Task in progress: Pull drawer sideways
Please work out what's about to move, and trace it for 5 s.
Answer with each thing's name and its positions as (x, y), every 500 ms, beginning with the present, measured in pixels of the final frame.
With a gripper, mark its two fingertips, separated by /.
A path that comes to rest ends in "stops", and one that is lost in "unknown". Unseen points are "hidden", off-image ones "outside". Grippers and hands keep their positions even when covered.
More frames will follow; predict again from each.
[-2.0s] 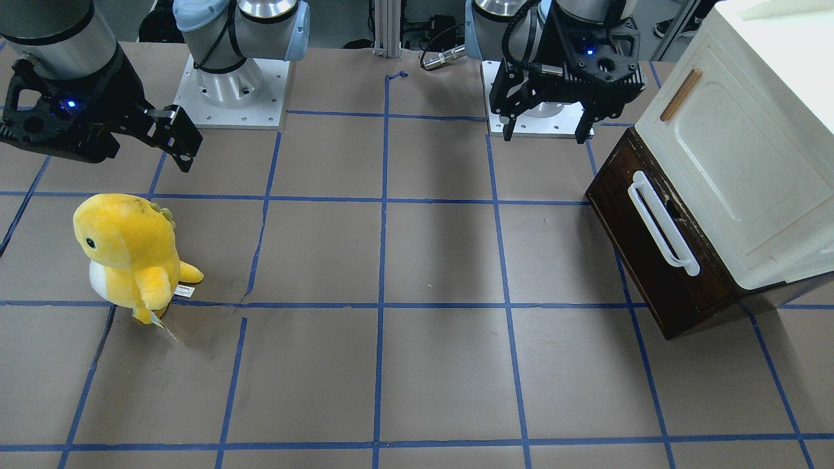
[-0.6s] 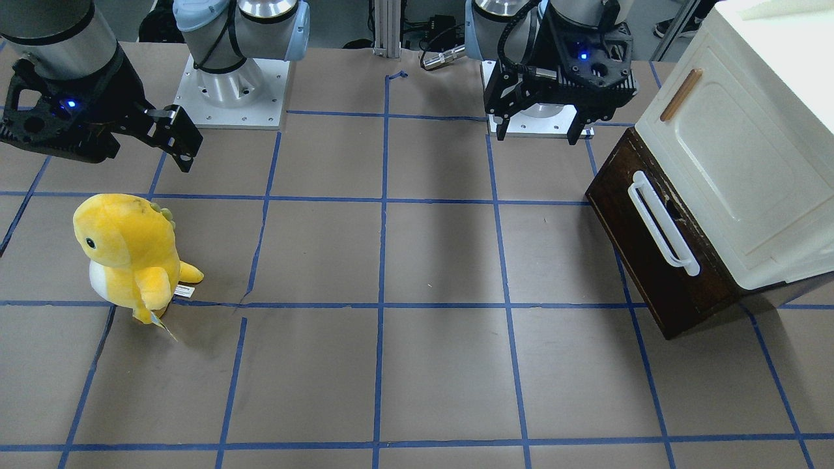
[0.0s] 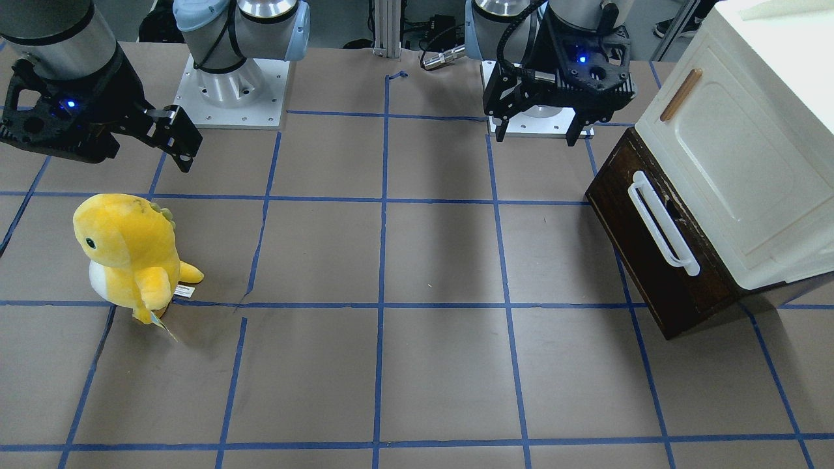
robot's left gripper: (565, 143)/(501, 140) (563, 148)/(499, 145) (545, 168)/(483, 169) (559, 196)/(504, 200) (596, 190)/(546, 197) (603, 192)/(555, 202) (606, 195)/(558, 204) (619, 204)/(572, 213) (630, 214)/(585, 222) (636, 219)/(594, 229) (647, 217)/(609, 227)

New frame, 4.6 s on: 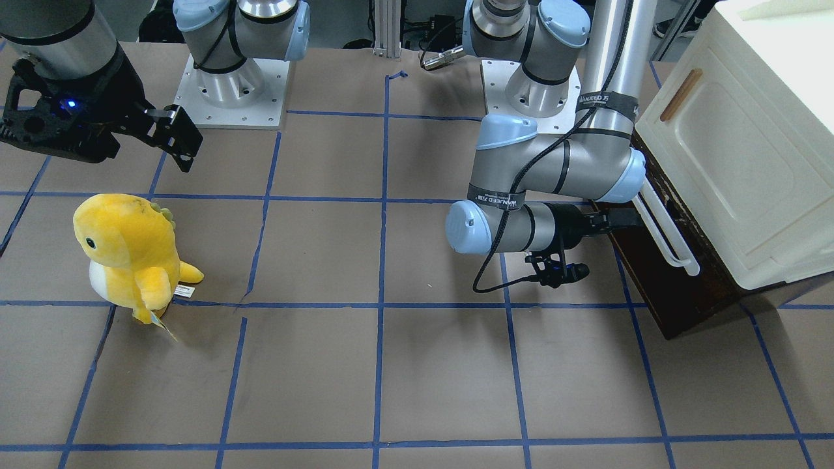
dark brown drawer with white handle: (717, 221) (717, 221) (717, 221) (717, 221) (714, 222) (705, 224) (696, 225) (686, 227) (676, 229) (670, 231) (665, 232)
robot's left gripper: (639, 219)/(598, 229) (652, 217)/(614, 226) (665, 215)/(629, 223) (668, 215)/(639, 221) (660, 217)/(649, 220) (654, 219)/(644, 221) (642, 221)/(632, 223) (629, 223)/(620, 225) (618, 225)/(609, 227) (609, 226)/(600, 227) (605, 226)/(596, 228)

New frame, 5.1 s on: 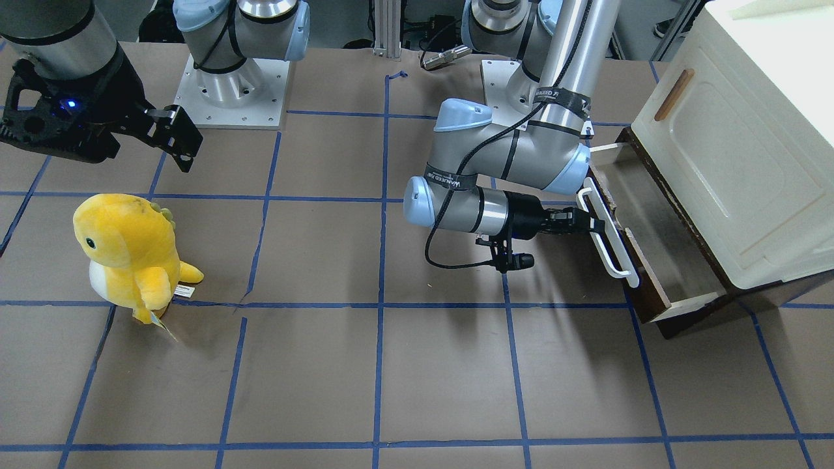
robot's left gripper: (605, 226)/(596, 228) (602, 226)/(594, 228) (597, 226)/(588, 228) (596, 226)/(586, 228) (598, 217)/(565, 226) (571, 186)/(524, 198) (545, 144)/(487, 152) (552, 125)/(491, 126) (582, 130)/(520, 131) stops

